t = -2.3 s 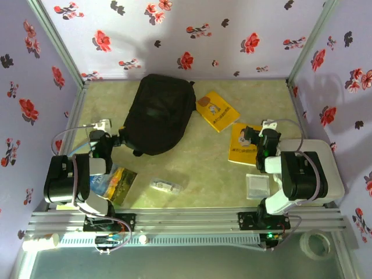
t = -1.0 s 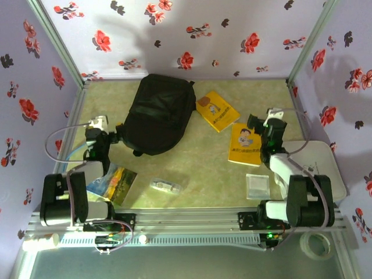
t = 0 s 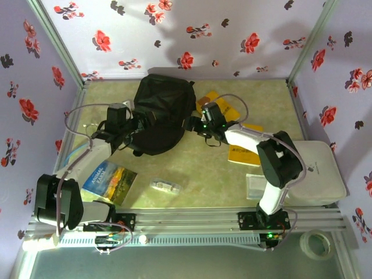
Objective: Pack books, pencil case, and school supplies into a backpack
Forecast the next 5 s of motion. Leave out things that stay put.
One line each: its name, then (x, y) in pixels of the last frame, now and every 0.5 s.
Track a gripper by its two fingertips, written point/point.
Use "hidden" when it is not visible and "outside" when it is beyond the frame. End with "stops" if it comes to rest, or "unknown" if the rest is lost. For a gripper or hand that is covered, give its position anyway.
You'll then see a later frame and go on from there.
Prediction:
left gripper: (153, 115)/(150, 126) (168, 118)/(162, 128) (179, 121)/(172, 130) (183, 122)/(176, 130) (182, 123)/(177, 130) (182, 125)/(180, 128) (181, 123)/(179, 127) (180, 123)/(176, 128) (180, 126)/(174, 132) (180, 130)/(174, 135) (178, 133)/(177, 135)
right gripper: (184, 122)/(191, 131) (186, 125)/(191, 132) (187, 127)/(191, 133) (188, 128)/(191, 133) (188, 128)/(191, 133) (188, 128)/(191, 133) (188, 128)/(190, 132) (186, 122)/(189, 126) (185, 119)/(187, 123) stops

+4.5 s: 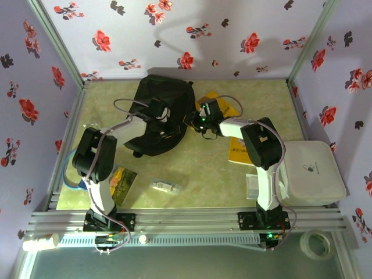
left gripper: (180, 130)/(174, 135) (178, 133)/(177, 135) (179, 135)/(177, 137) (180, 135)/(177, 138) (180, 132)/(177, 134) (180, 133)/(177, 135) (181, 134)/(179, 136) (184, 134)/(181, 137) (183, 132)/(180, 135) (182, 130)/(178, 133) (180, 132)/(176, 135)
right gripper: (184, 120)/(186, 123) (184, 120)/(186, 123) (184, 121)/(186, 124) (184, 121)/(187, 124) (185, 122)/(188, 126) (183, 129)/(191, 135) (187, 134)/(189, 137) (187, 134)/(189, 137) (185, 125)/(189, 130) (183, 116)/(189, 123) (183, 115)/(189, 122)

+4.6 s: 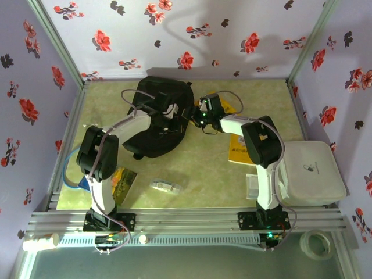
left gripper: (182, 129)/(177, 133) (179, 133)/(175, 136) (177, 136)/(173, 139) (176, 137)/(173, 140) (177, 135)/(174, 137) (178, 132)/(176, 135) (182, 123)/(179, 127) (181, 124)/(176, 127) (178, 137)/(174, 140) (177, 140)/(174, 143) (176, 140)/(174, 142)

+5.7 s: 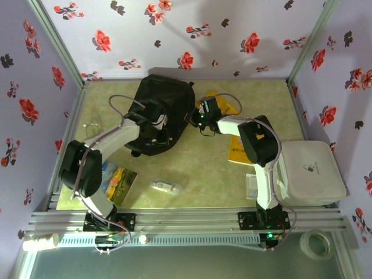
black backpack: (160, 115) (163, 111) (165, 112) (165, 113) (162, 110) (165, 114) (166, 114) stops
left gripper: (169, 142)/(167, 144) (158, 148)/(156, 150) (166, 145)/(164, 147) (162, 149)/(161, 150) (160, 150)/(158, 152) (179, 148)/(177, 150) (178, 150)/(177, 151) (174, 153)/(172, 154) (169, 152)/(167, 154) (159, 149)/(157, 150) (147, 138)/(145, 139)
right gripper: (185, 118)/(187, 121) (186, 111)/(189, 115) (182, 128)/(192, 139) (180, 134)/(187, 141) (184, 126)/(188, 130) (193, 126)/(196, 130) (187, 138)/(190, 141) (192, 138)/(194, 141) stops

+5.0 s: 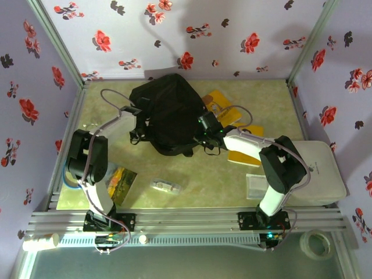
black backpack: (169, 115) (152, 110) stops
yellow book with brown patch: (220, 110) (218, 110) (218, 110) (218, 110) (211, 122) (208, 130) (209, 130) (209, 130) (209, 130) (211, 127) (214, 121)
yellow book with cartoon boy: (245, 144) (245, 144) (245, 144) (245, 144) (247, 151) (249, 157) stops
small clear plastic box: (257, 187) (257, 187) (257, 187) (257, 187) (262, 190) (266, 193) stops
left gripper: (147, 138)/(145, 139) (130, 133)/(128, 134) (128, 120)/(124, 127) (128, 119)/(125, 129) (144, 113)/(140, 124) (175, 118)/(168, 128) (194, 128)/(186, 136) (203, 137)/(196, 143) (204, 138)/(197, 144) (205, 136)/(200, 142) (212, 126)/(208, 131)
right gripper: (194, 138)/(196, 141) (170, 132)/(174, 136) (198, 110)/(206, 117) (202, 113)/(210, 118) (197, 125)/(207, 132) (203, 122)/(213, 129) (212, 120)/(222, 125) (216, 128)/(226, 131) (217, 128)/(227, 132) (221, 125)/(230, 132) (224, 126)/(233, 135)

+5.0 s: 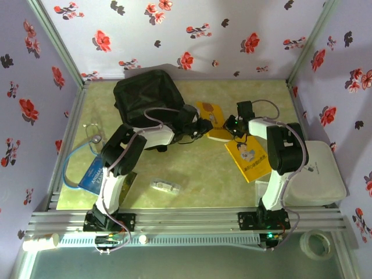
yellow book with brown patch: (214, 121) (215, 120) (202, 103) (177, 93) (177, 92) (176, 91) (187, 99) (209, 106) (212, 114) (214, 116) (220, 117)
left gripper: (212, 126)/(208, 131) (212, 126)/(209, 130) (199, 110)/(196, 114) (177, 103)/(174, 106) (177, 100)/(174, 104) (177, 99)/(174, 103) (176, 102)/(169, 114) (171, 114)/(163, 121) (167, 127)/(158, 131) (187, 144)/(178, 142) (194, 142)/(189, 140)
right gripper: (224, 126)/(233, 135) (223, 127)/(233, 136) (217, 113)/(226, 124) (206, 104)/(208, 118) (196, 104)/(194, 118) (192, 102)/(189, 113) (198, 108)/(199, 115) (216, 113)/(218, 118) (216, 120)/(219, 124) (218, 121)/(220, 125) (224, 122)/(226, 126)

